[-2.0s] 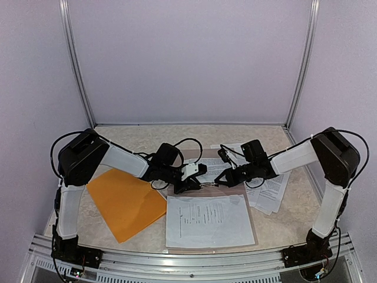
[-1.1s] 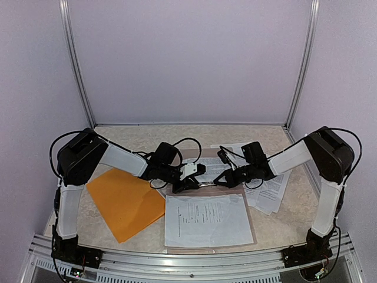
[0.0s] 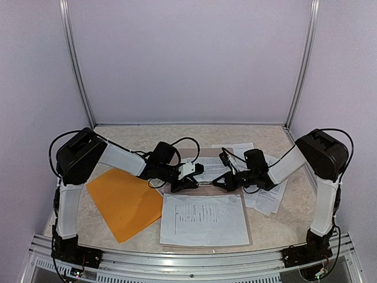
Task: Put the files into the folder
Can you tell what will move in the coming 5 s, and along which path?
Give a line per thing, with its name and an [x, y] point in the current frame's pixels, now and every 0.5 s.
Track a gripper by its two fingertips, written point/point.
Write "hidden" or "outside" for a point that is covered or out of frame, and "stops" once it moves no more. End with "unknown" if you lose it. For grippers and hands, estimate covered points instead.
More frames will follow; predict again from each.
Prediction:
pinkish-brown folder with metal clip: [205, 196] [204, 197] [207, 200] [208, 202] [208, 202] [208, 202] [208, 202] [208, 202] [210, 201] [213, 198] [212, 195]
white sheet with sparse text: [204, 221] [200, 222] [203, 226] [205, 228] [205, 228] [205, 228] [205, 228] [205, 228] [207, 228] [211, 222] [211, 216]
small white sheet with dense text: [205, 170] [208, 172] [211, 175] [213, 176] [213, 176] [213, 176] [213, 176] [213, 176] [213, 176] [216, 175] [217, 174]
robot's left gripper: [197, 185]/[197, 188] [198, 187]/[198, 189] [199, 188]/[199, 192] [199, 185]/[199, 204] [189, 174]/[197, 193] [161, 188]/[181, 193] [152, 216]/[174, 216] [161, 230]/[183, 226] [170, 228]/[188, 220] [177, 217]/[185, 212] [176, 209]/[184, 202]
robot's right gripper: [215, 186]/[215, 186] [216, 187]/[216, 187] [217, 189]/[217, 189] [223, 189]/[224, 189] [226, 179]/[237, 176] [227, 201]/[243, 196] [237, 213]/[255, 210] [238, 215]/[255, 213] [238, 214]/[253, 213] [237, 215]/[249, 211] [213, 218]/[226, 204]

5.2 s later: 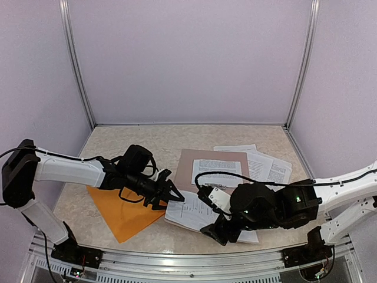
pinkish-brown folder with metal clip: [212, 194] [212, 193] [209, 191] [204, 182] [202, 174] [204, 167] [204, 166] [207, 166] [210, 170] stops
white sheet with sparse text: [211, 215] [210, 213] [208, 210] hidden hidden [197, 166] [197, 165] [200, 165] [204, 167] stops
robot's left gripper: [176, 207]/[184, 200] [175, 207]/[183, 199] [167, 206]/[181, 196] [134, 182]/[151, 171] [125, 181]/[144, 171] [126, 184]/[145, 174] [131, 182]/[151, 173] [136, 182]/[156, 174] [151, 155]/[168, 147] [167, 149]/[179, 142] [179, 155]/[191, 150]
robot's right gripper: [202, 231]/[214, 211] [200, 235]/[209, 217] [200, 214]/[200, 214] [192, 188]/[193, 188] [183, 161]/[183, 161] [189, 149]/[192, 143] [191, 150]/[196, 143] [202, 147]/[206, 142] [208, 153]/[211, 149] stops

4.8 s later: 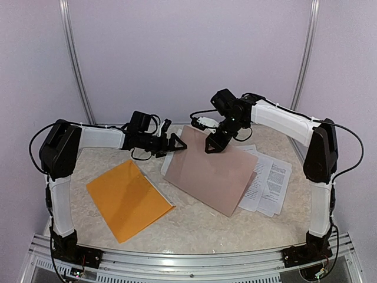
pinkish-brown folder with metal clip: [210, 170] [210, 170] [210, 170] [211, 168] [206, 164] [194, 179] [194, 184] stops
white sheet with sparse text: [204, 167] [206, 167] [205, 167] [205, 166] hidden [183, 184] [181, 187] stops
robot's left gripper: [174, 152]/[186, 147] [181, 156]/[193, 152] [170, 148]/[184, 145] [157, 144]/[173, 141] [133, 160]/[151, 153] [110, 160]/[129, 150] [121, 159]/[139, 149] [150, 154]/[162, 146] [164, 152]/[173, 147] [168, 155]/[175, 151] [171, 159]/[174, 156]
robot's right gripper: [207, 152]/[210, 148] [207, 152]/[210, 148] [207, 152]/[210, 148] [206, 147]/[207, 147] [179, 155]/[183, 151] [166, 197]/[179, 182] [168, 194]/[183, 179] [189, 176]/[201, 169] [194, 196]/[200, 191] [195, 203]/[200, 199] [196, 203]/[200, 199]

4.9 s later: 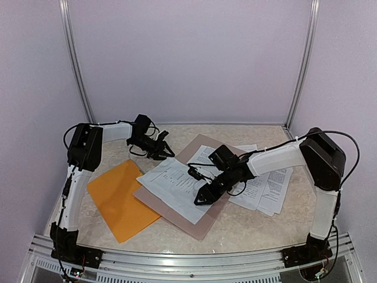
white sheet with sparse text: [181, 189] [182, 190] [183, 192] [184, 193] [184, 194] [183, 193] [184, 194] [183, 196] [183, 198] [183, 199] [182, 201]
robot's left gripper: [171, 158]/[174, 156] [171, 159]/[172, 158] [169, 161]/[169, 161] [172, 161]/[172, 161] [172, 160]/[172, 160] [173, 160]/[173, 160] [175, 161]/[175, 161] [175, 162]/[175, 162] [174, 164]/[174, 164] [174, 166]/[174, 166] [174, 169]/[174, 169]
robot's right gripper: [196, 203]/[200, 199] [195, 204]/[201, 199] [194, 199]/[202, 192] [197, 200]/[205, 193] [198, 200]/[207, 193] [204, 192]/[217, 184] [209, 191]/[221, 182] [208, 193]/[219, 185] [209, 196]/[219, 189] stops

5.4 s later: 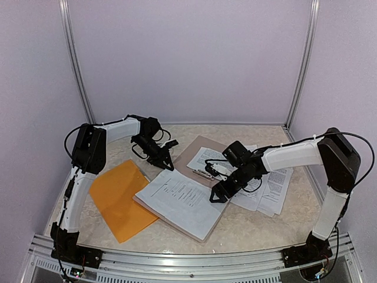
pinkish-brown folder with metal clip: [194, 187] [194, 187] [194, 187] [194, 187] [195, 186] [195, 184] [193, 180] [182, 169] [179, 153] [182, 144] [178, 144]
white sheet with sparse text: [182, 202] [182, 202] [183, 202] [183, 202] [184, 201] [185, 199] [181, 194] hidden hidden hidden hidden
small white sheet with dense text: [215, 164] [215, 164] [215, 164] [215, 164] [215, 163] [214, 162] [212, 163] hidden hidden hidden [188, 150]
robot's left gripper: [172, 170]/[173, 170] [165, 163]/[174, 162] [156, 169]/[167, 165] [156, 166]/[169, 161] [155, 164]/[168, 159] [154, 161]/[168, 156] [147, 161]/[161, 155] [131, 154]/[146, 146] [119, 153]/[134, 144] [111, 154]/[128, 145] [109, 155]/[126, 145]
robot's right gripper: [211, 201]/[221, 193] [212, 196]/[223, 187] [196, 217]/[205, 198] [193, 243]/[199, 220] [185, 241]/[192, 223] [199, 233]/[200, 229] [196, 222]/[196, 222] [187, 190]/[187, 190] [199, 147]/[199, 147] [192, 142]/[192, 142] [178, 137]/[178, 137]

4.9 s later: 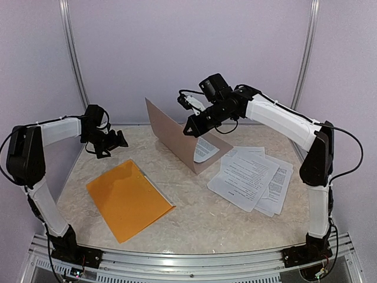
pinkish-brown folder with metal clip: [185, 141] [173, 144] [177, 142] [181, 143] [180, 148] [180, 153] stops
small white sheet with dense text: [194, 147] [181, 153] [182, 154] [186, 153] hidden hidden hidden hidden hidden hidden hidden
robot's left gripper: [111, 154]/[127, 145] [107, 154]/[124, 144] [111, 155]/[128, 146] [115, 157]/[133, 149] [120, 157]/[138, 150] [122, 158]/[140, 151] [120, 163]/[138, 154] [106, 185]/[124, 172] [93, 199]/[108, 181] [88, 208]/[103, 190] [95, 204]/[109, 186]
robot's right gripper: [184, 134]/[184, 134] [171, 138]/[171, 138] [185, 124]/[185, 124] [199, 131]/[199, 131] [207, 148]/[208, 149] [209, 155]/[218, 154] [217, 151]/[230, 146] [175, 192]/[187, 179] [162, 212]/[168, 194] [165, 213]/[170, 195] [174, 216]/[177, 198]

